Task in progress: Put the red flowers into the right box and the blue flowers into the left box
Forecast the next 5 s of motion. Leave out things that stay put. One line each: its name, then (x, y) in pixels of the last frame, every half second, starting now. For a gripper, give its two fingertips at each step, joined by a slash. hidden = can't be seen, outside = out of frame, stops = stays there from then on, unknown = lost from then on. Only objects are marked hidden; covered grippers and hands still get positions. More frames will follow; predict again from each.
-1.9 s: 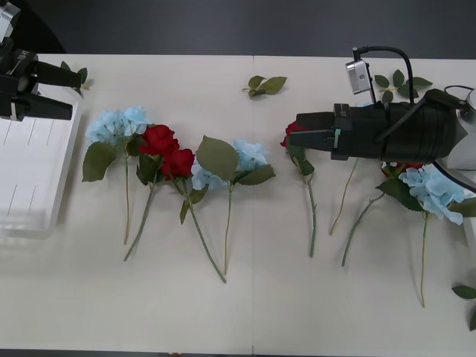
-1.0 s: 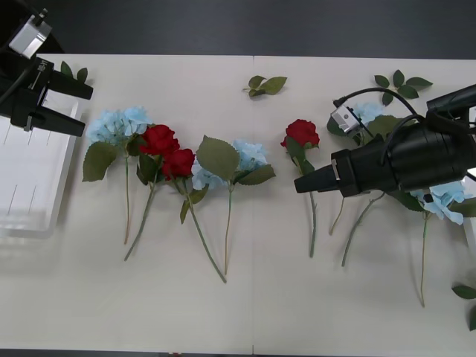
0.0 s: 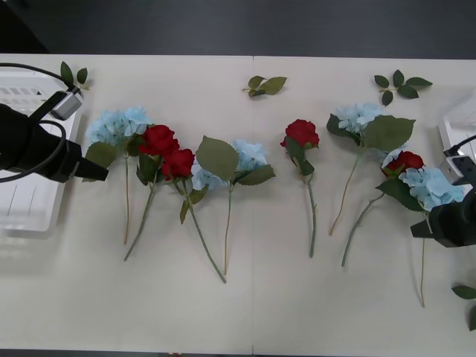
blue hydrangea: (119, 160) (119, 160) (119, 160) (119, 160) (119, 160) (119, 160) (118, 160) (94, 148) (35, 117) (7, 118) (18, 139)
blue hydrangea: (428, 217) (428, 217) (428, 217) (428, 217) (428, 218) (422, 216) (415, 191) (400, 160) (373, 123) (322, 84) (283, 54)
blue hydrangea: (365, 152) (365, 152) (365, 152) (365, 152) (365, 152) (365, 152) (356, 146) (351, 143) stops
red rose: (387, 197) (387, 197) (387, 197) (387, 197) (387, 197) (386, 196) (376, 188) (374, 185) (385, 191) (390, 194) (390, 194)
robot's left gripper: (103, 174)/(74, 163) (135, 177)/(98, 173) (148, 167)/(111, 170) (144, 171)/(107, 172) (140, 179)/(103, 177) (137, 177)/(102, 174) (125, 181)/(115, 180) (113, 167)/(113, 167) (53, 131)/(53, 131) outside outside
robot's right gripper: (417, 232)/(465, 225) (411, 236)/(454, 240) (397, 233)/(438, 234) (396, 230)/(437, 233) (406, 232)/(426, 233) (410, 229)/(411, 229) (414, 213)/(414, 213) (388, 179)/(388, 179) (355, 150)/(355, 150) (297, 113)/(297, 113) (248, 78)/(248, 78)

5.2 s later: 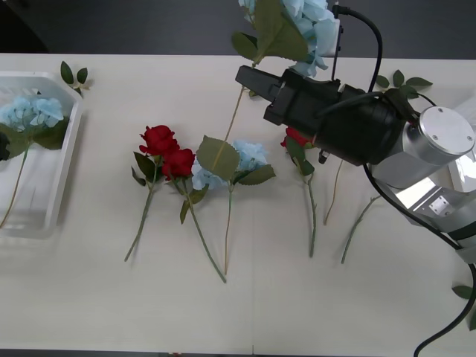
blue hydrangea: (274, 45) (245, 42) (245, 42) (245, 42) (243, 42) (243, 41) (241, 39) (224, 31) (135, 10) (18, 19) (0, 71)
robot's left gripper: (5, 155)/outside outside (36, 101)/(7, 85) (128, 147)/(128, 117) (194, 159)/(200, 129) (205, 148)/(206, 142) (206, 144)/(206, 144) (202, 135)/(202, 134) (108, 99)/(108, 99) outside outside
robot's right gripper: (237, 69)/(237, 69) (208, 65)/(208, 65) (208, 65)/(208, 65) (208, 65)/(208, 65) (206, 64)/(206, 64) (206, 64)/(206, 64) (206, 63)/(207, 63) (199, 57)/(220, 57) (212, 66)/(229, 60) (248, 119)/(270, 133) (289, 166)/(325, 180)

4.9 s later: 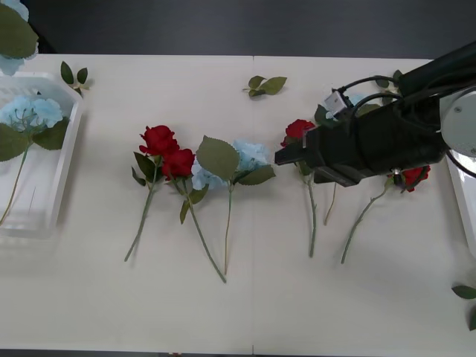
blue hydrangea: (0, 63) (1, 102) (1, 126) (1, 138) stops
red rose: (390, 194) (390, 194) (390, 194) (390, 194) (390, 194) (392, 191) (401, 174) (443, 143) hidden hidden hidden
robot's left gripper: outside outside outside outside outside (84, 144)/(61, 124) (141, 181)/(116, 162) (171, 181)/(140, 166) (164, 187)/(132, 172) (167, 183)/(137, 169) (165, 188)/(138, 174)
robot's right gripper: (277, 159)/(311, 176) (329, 163)/(370, 179) (359, 171)/(399, 188) (367, 184)/(406, 201) (372, 189)/(399, 201) (384, 194)/(384, 194) (382, 182)/(383, 182) (472, 135)/(473, 135) outside outside outside

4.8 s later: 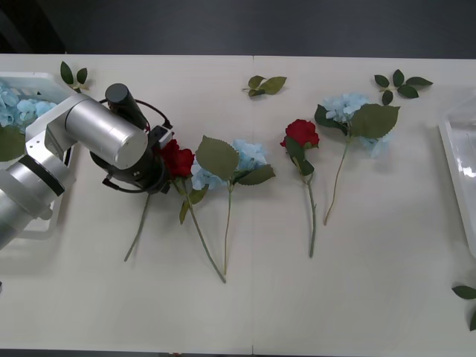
red rose: (152, 178) (149, 178) (146, 178) (152, 133) (155, 103) (188, 91) (221, 80) (236, 75) stops
robot's left gripper: (166, 188)/(137, 172) (160, 187)/(140, 176) (152, 184)/(151, 184) (154, 145)/(153, 145) (161, 118)/(160, 118) (204, 112)/(204, 112) (235, 102)/(235, 102) (248, 89)/(248, 89) stops
robot's right gripper: outside outside (462, 160)/outside (406, 147)/(452, 148) (348, 144)/(390, 155) (330, 149)/(369, 161) (326, 149)/(363, 164) (353, 128)/(388, 138) (344, 122)/(364, 126) (364, 143)/(366, 137) (347, 170)/(338, 159)

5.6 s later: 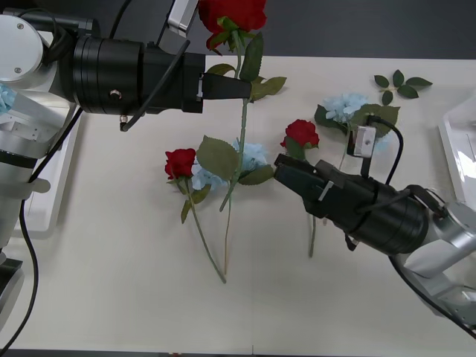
red rose: (237, 74) (237, 74) (237, 74) (237, 75) (240, 83) (305, 89) (391, 91) (475, 123) hidden hidden (475, 171)
robot's left gripper: (248, 88)/(248, 88) (248, 88)/(248, 88) (248, 88)/(248, 88) (249, 88)/(248, 88) (254, 87)/(243, 89) (249, 78)/(237, 81) (188, 135)/(173, 125) (178, 161)/(139, 164) (186, 187)/(143, 190) (191, 196)/(149, 196) (204, 213)/(164, 213)
robot's right gripper: (274, 166)/(274, 158) (230, 167)/(238, 163) (210, 145)/(216, 146) (214, 144)/(214, 144) (216, 145)/(216, 145) (274, 151)/(275, 151) (388, 142)/(389, 142) outside outside outside outside

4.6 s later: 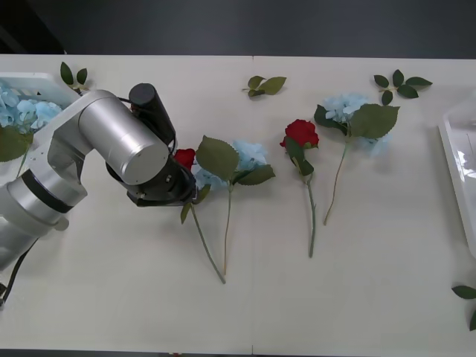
blue hydrangea: (352, 144) (352, 144) (352, 144) (352, 144) (352, 144) (352, 144) (352, 144) (352, 144) (361, 137) (374, 137) (385, 144)
red rose: (190, 202) (190, 202) (190, 202) (190, 202) (190, 202) (189, 202) (193, 183) (193, 117) (208, 83) (217, 78) (216, 78)
robot's left gripper: (195, 200)/(154, 200) (204, 213)/(163, 213) (212, 212)/(172, 212) (210, 217)/(174, 216) (201, 218)/(179, 217) (193, 220)/(192, 220) (191, 182)/(191, 182) (172, 123)/(172, 123) (224, 116)/(224, 116) (211, 107)/(210, 107) (214, 101)/(214, 101)
robot's right gripper: outside outside outside (448, 160)/outside (402, 147)/(443, 157) (351, 152)/(389, 160) (327, 157)/(362, 165) (330, 162)/(348, 168) (340, 161)/(340, 161) (416, 141)/(416, 141) (417, 145)/(417, 145)

